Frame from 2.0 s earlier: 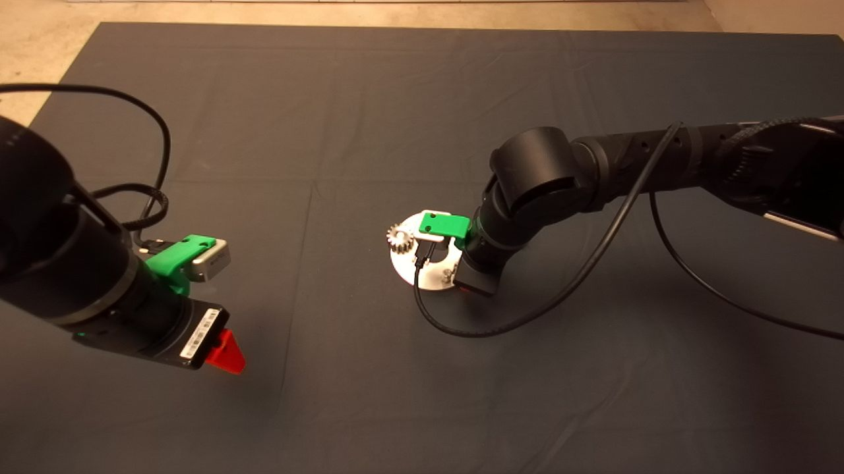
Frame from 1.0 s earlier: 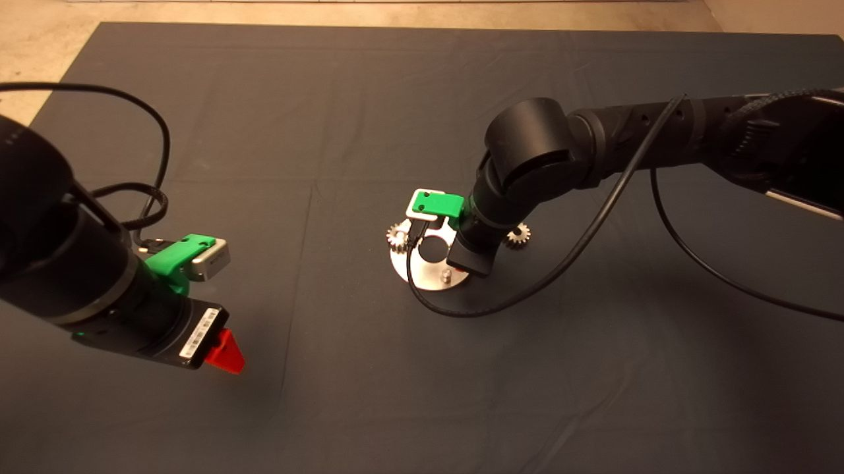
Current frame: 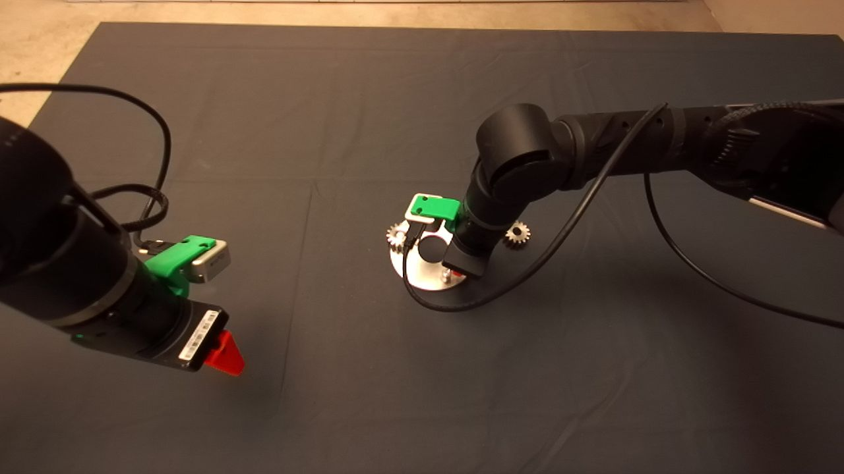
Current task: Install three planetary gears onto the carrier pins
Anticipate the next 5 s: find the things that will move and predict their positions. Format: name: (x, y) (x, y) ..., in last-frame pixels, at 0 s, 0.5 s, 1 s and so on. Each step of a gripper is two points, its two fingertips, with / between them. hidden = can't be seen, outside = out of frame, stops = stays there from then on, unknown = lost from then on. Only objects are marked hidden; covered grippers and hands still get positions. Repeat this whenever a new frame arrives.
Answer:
small silver gear: (458, 269) (456, 269) (451, 271) (449, 273) stops
robot's right gripper: (457, 271)/(466, 252) (456, 271)/(465, 251) (450, 276)/(458, 256) (449, 277)/(457, 257) (444, 280)/(452, 259) stops

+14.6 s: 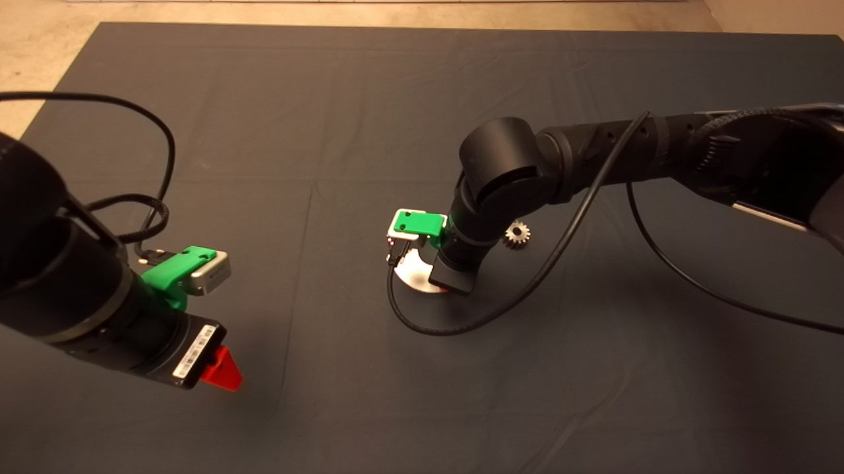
robot's left gripper: (166, 371)/(229, 384) (164, 374)/(228, 388) (164, 375)/(228, 388) (163, 377)/(227, 390) (163, 377)/(227, 390) (163, 378)/(226, 391) (163, 378)/(226, 391) (163, 378)/(226, 391) (157, 380)/(222, 392) (148, 387)/(213, 398) (136, 397)/(203, 409)
robot's right gripper: (443, 284)/(451, 263) (443, 282)/(450, 261) (442, 282)/(450, 261) (443, 287)/(450, 266) (443, 287)/(450, 266) (442, 287)/(449, 266) (443, 287)/(449, 266) (442, 290)/(449, 265) (440, 290)/(450, 259) (481, 264)/(499, 228) (501, 271)/(526, 235)

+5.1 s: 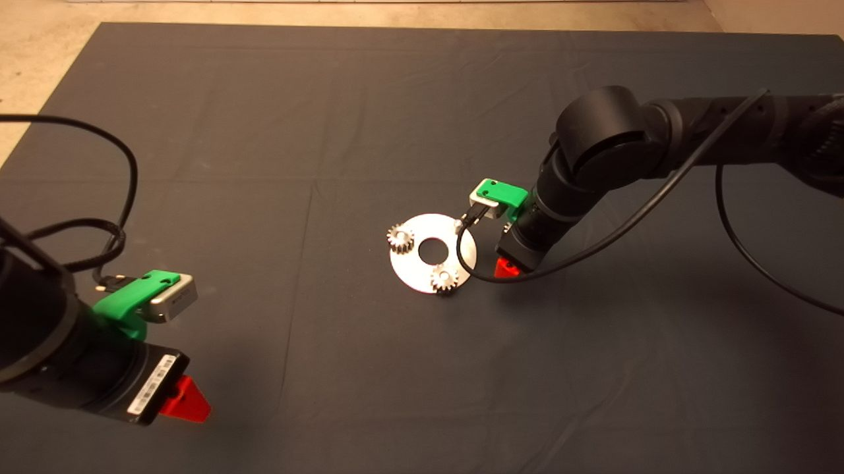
robot's right gripper: (501, 275)/(528, 240) (502, 282)/(534, 246) (504, 275)/(538, 242) (508, 265)/(543, 235) (513, 255)/(549, 228) (510, 251)/(546, 225) (504, 248)/(536, 226) (507, 245)/(535, 225) stops

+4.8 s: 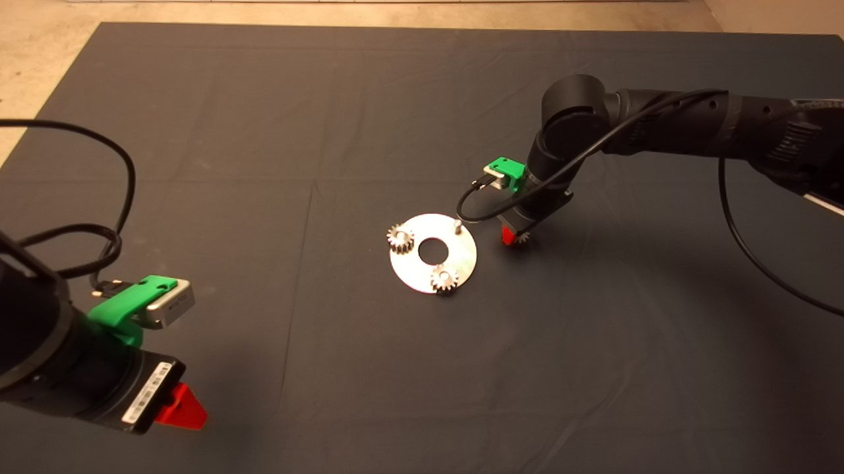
small silver gear: (517, 234) (517, 234) (517, 234) (518, 234) (518, 233) (493, 201) (464, 200) (458, 202) (456, 206) (454, 214) (454, 219)
robot's right gripper: (510, 243)/(532, 228) (510, 244)/(530, 231) (512, 244)/(529, 233) (513, 243)/(530, 233) (513, 241)/(529, 233) (494, 211)/(510, 201) (470, 207)/(487, 197) (456, 208)/(472, 198) (452, 213)/(468, 202) (450, 224)/(466, 213) (451, 224)/(466, 214)

